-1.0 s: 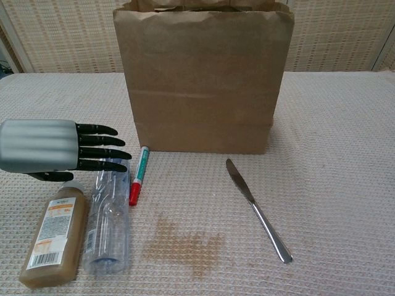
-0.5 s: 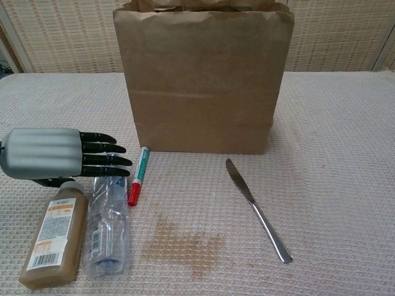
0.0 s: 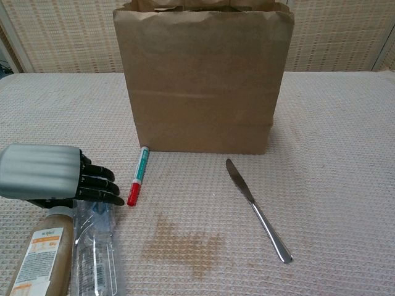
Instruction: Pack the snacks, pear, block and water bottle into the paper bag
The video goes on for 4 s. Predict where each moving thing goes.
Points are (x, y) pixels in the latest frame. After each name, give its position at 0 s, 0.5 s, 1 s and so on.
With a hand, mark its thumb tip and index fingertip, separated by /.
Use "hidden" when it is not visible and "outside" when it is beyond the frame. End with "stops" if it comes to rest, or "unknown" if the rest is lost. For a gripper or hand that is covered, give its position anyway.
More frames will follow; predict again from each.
clear plastic water bottle: (97, 249) (96, 236) (96, 196) (49, 4) hidden hidden hidden hidden hidden
grey and black robot hand: (75, 203)/(123, 202) (77, 191)/(124, 189) (72, 159)/(120, 151) (11, 25)/(46, 0) outside outside outside outside outside

